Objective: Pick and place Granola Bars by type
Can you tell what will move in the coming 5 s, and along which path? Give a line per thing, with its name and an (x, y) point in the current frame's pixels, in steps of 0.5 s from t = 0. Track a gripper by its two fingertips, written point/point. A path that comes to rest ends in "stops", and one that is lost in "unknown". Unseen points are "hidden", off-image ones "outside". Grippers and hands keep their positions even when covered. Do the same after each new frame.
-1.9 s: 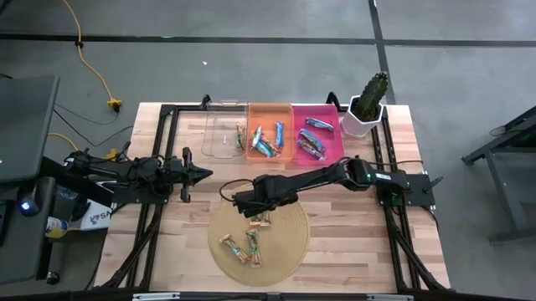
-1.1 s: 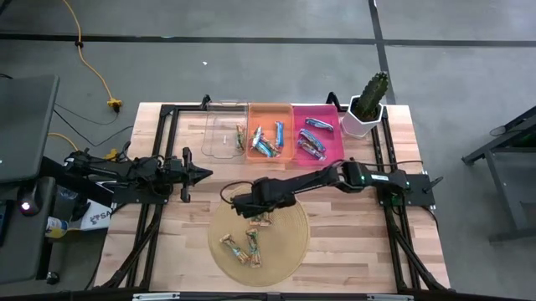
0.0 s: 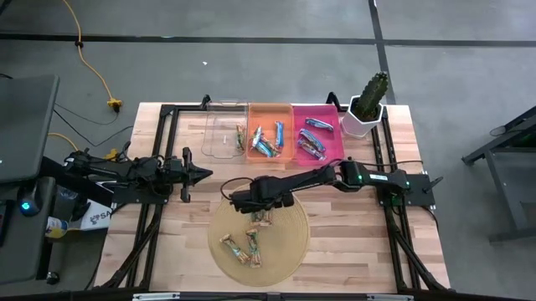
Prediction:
green and tan granola bar: (265, 212) (265, 212) (265, 212) (250, 201) (236, 190) (221, 179) (217, 167) (212, 150) (211, 113) (214, 103) (220, 114)
robot's right gripper: (262, 207)/(272, 206) (265, 207)/(271, 206) (267, 206)/(271, 206) (263, 200)/(267, 199) (242, 182)/(245, 181) (219, 179)/(222, 176) (221, 167)/(223, 164) (209, 147)/(211, 144) (208, 104)/(210, 102) (212, 102)/(214, 101) (221, 114)/(223, 114)

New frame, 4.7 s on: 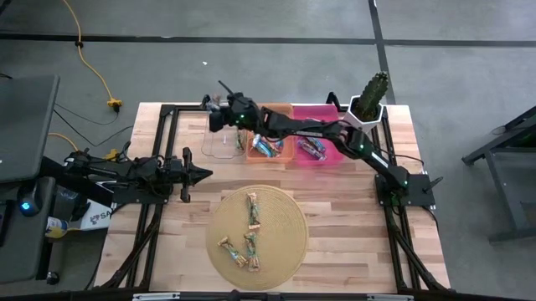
green and tan granola bar: (215, 107) (223, 119) (230, 131) (232, 136) stops
robot's right gripper: (212, 109)/(214, 108) (222, 114)/(224, 114) (227, 123)/(229, 122) (226, 131)/(228, 130) (225, 133)/(229, 132) (222, 133)/(228, 131) (217, 118)/(224, 115) (217, 119)/(224, 115) (216, 170)/(223, 167) (219, 184)/(226, 180) (213, 215)/(220, 211)

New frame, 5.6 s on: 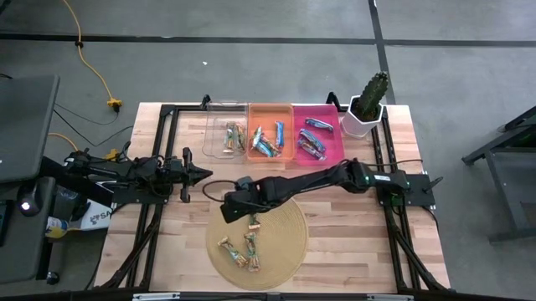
robot's right gripper: (238, 208)/(246, 205) (246, 205)/(256, 201) (247, 205)/(257, 202) (247, 202)/(257, 199) (248, 205)/(258, 202) (247, 206)/(256, 203) (251, 206)/(256, 204) (253, 203)/(256, 202) (251, 201)/(254, 200) (246, 190)/(249, 189) (245, 175)/(248, 173)

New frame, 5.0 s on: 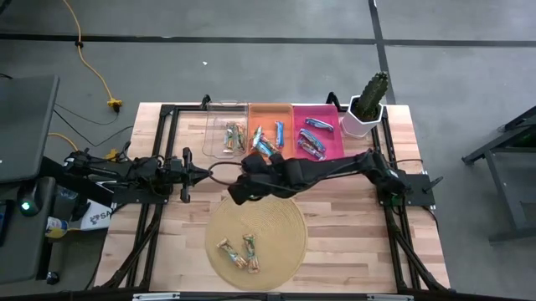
green and tan granola bar: hidden hidden (213, 138) (213, 104) (216, 107) (223, 121) (233, 132) stops
robot's right gripper: (245, 175)/(248, 173) (235, 167)/(237, 165) (209, 144)/(211, 141) (211, 95)/(214, 94) (213, 98)/(215, 97) (220, 120)/(222, 119) (227, 124)/(229, 124) (228, 126)/(231, 126) (228, 128)/(232, 127) (223, 122)/(228, 120) (217, 112)/(222, 108)

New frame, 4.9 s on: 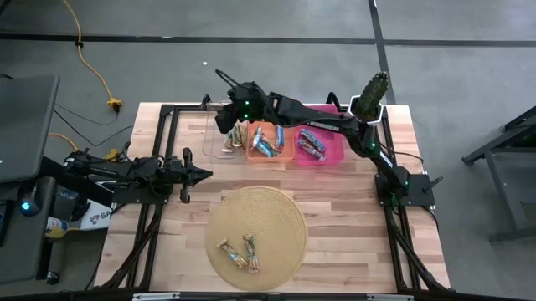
robot's left gripper: (213, 174)/(213, 174) (213, 174)/(213, 174) (213, 174)/(213, 174) (213, 174)/(213, 174) (213, 174)/(213, 174) (213, 176)/(212, 176) (208, 168)/(208, 168) (208, 163)/(208, 163) stops
robot's right gripper: (218, 111)/(223, 108) (212, 133)/(217, 127) (212, 192)/(216, 186) (233, 211)/(240, 207) (240, 233)/(246, 228) (248, 237)/(254, 232) (279, 206)/(286, 199) (323, 158)/(328, 153) (354, 143)/(356, 141) (362, 146)/(363, 144) (360, 146)/(360, 146)

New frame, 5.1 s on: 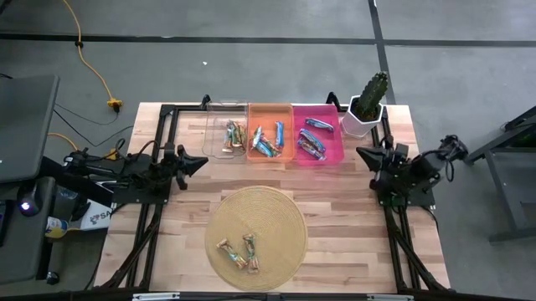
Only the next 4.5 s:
robot's left gripper: (208, 159)/(208, 159) (208, 157)/(208, 157) (208, 157)/(208, 157) (208, 158)/(208, 158) (205, 158)/(205, 158) (186, 151)/(186, 151) (199, 187)/(199, 187) (209, 217)/(209, 217) (213, 248)/(213, 248) (224, 254)/(221, 257)
robot's right gripper: (357, 148)/(357, 148) (344, 157)/(344, 157) (337, 161)/(337, 161) (335, 169)/(335, 169) (335, 176)/(335, 176) stops

